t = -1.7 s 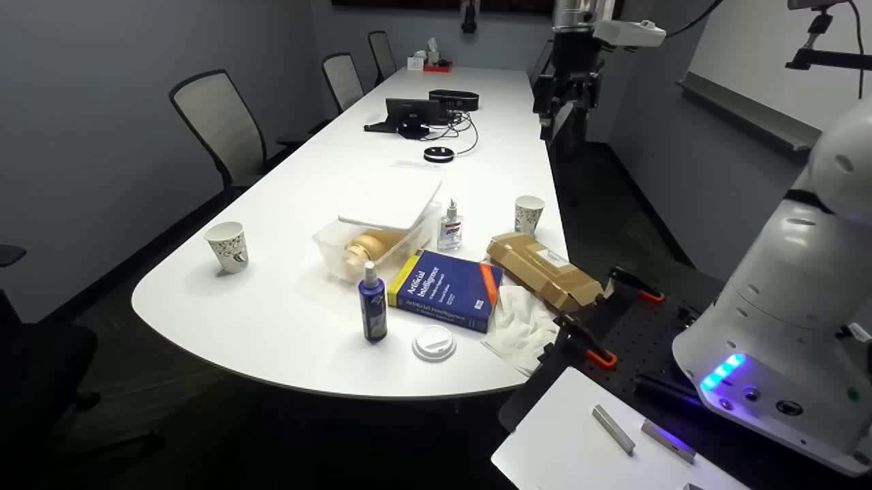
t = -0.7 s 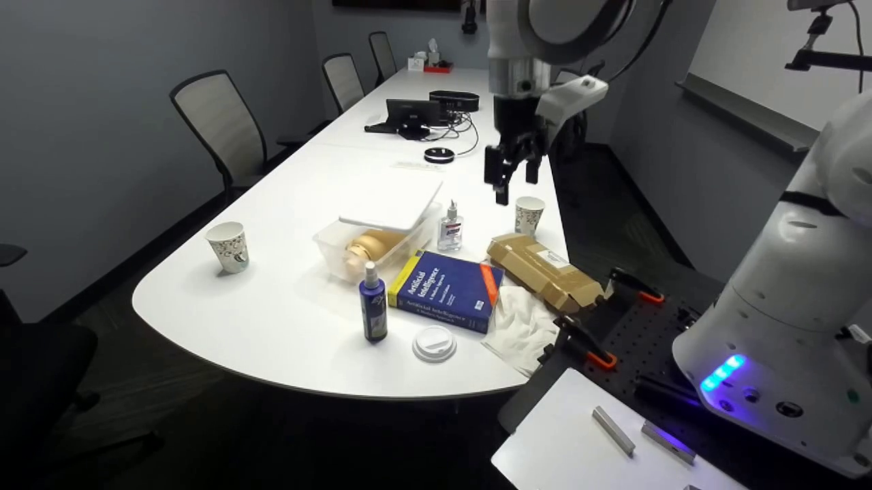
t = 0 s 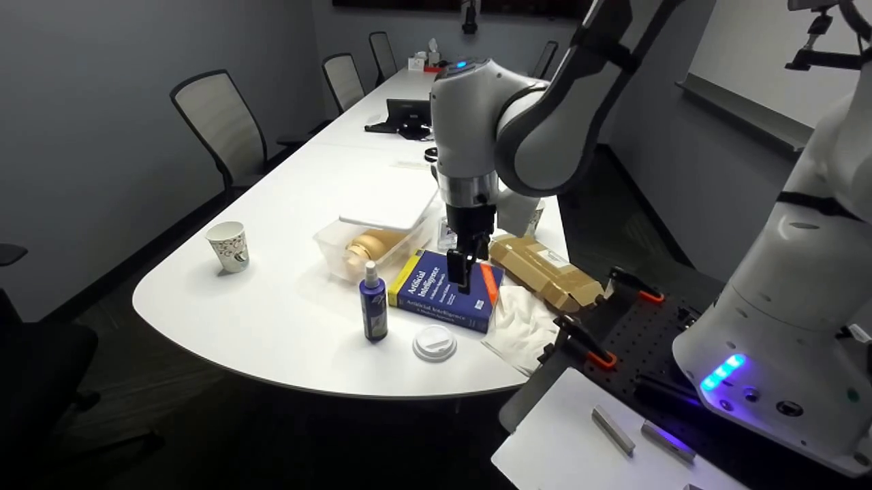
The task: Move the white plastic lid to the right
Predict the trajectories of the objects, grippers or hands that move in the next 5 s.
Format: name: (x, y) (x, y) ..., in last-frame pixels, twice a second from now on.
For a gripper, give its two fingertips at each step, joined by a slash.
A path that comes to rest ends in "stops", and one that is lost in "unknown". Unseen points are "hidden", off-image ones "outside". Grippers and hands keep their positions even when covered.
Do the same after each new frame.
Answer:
gripper: (480, 259)/(464, 290) (455, 306)/(445, 340) (447, 331)/(440, 367) (437, 334)/(430, 370) (434, 335)/(425, 370) (435, 338)/(425, 373) (433, 336)/(422, 370) (439, 345)/(427, 381) (440, 346)/(428, 381) (440, 344)/(428, 378) (440, 347)/(431, 372)

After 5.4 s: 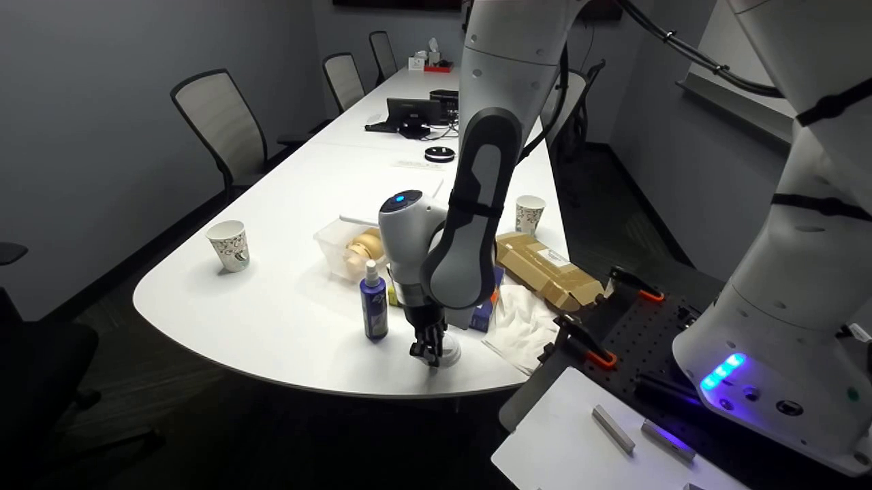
gripper: (437, 355)/(434, 364) (435, 359)/(434, 360) (433, 353)/(431, 358) (432, 339)/(422, 363) (431, 332)/(417, 365) (429, 332)/(413, 364) (429, 328)/(413, 359) (437, 333)/(421, 363) stops

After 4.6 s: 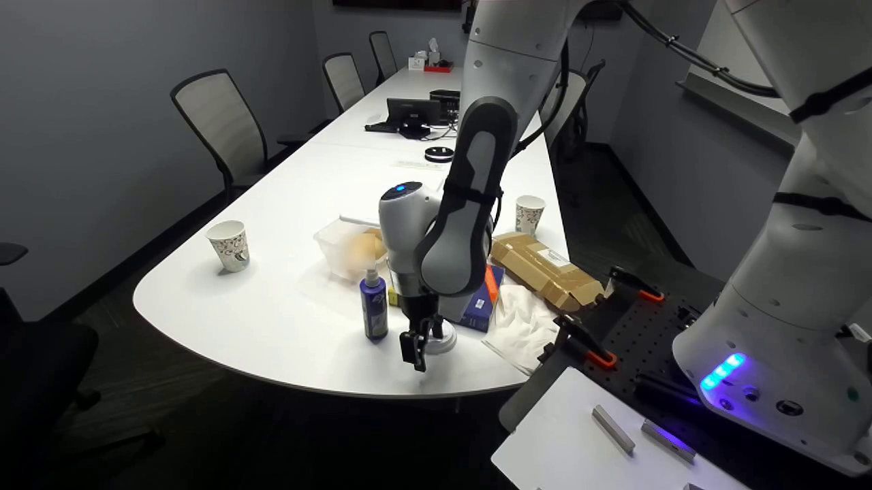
white plastic cup lid: (435, 336) (435, 336) (433, 340) (432, 345) (433, 347) (431, 338) (433, 292) (459, 243) (488, 193) (491, 198) (486, 211)
gripper: (437, 337)/(421, 367) (436, 337)/(420, 367) (433, 339)/(419, 367) (430, 349)/(424, 361) (428, 355)/(427, 357) (425, 347)/(424, 350) (424, 305)/(423, 307) (449, 237)/(447, 238) (479, 199)/(478, 200) (486, 194)/(485, 195) (480, 218)/(479, 219)

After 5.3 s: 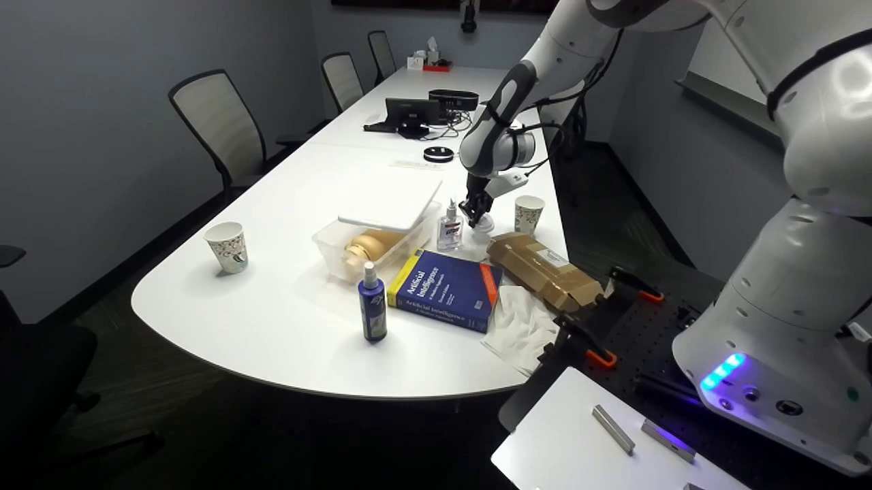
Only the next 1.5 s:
gripper: (475, 225)/(473, 225) (475, 227)/(469, 231) (482, 213)/(464, 222) (485, 189)/(461, 198)

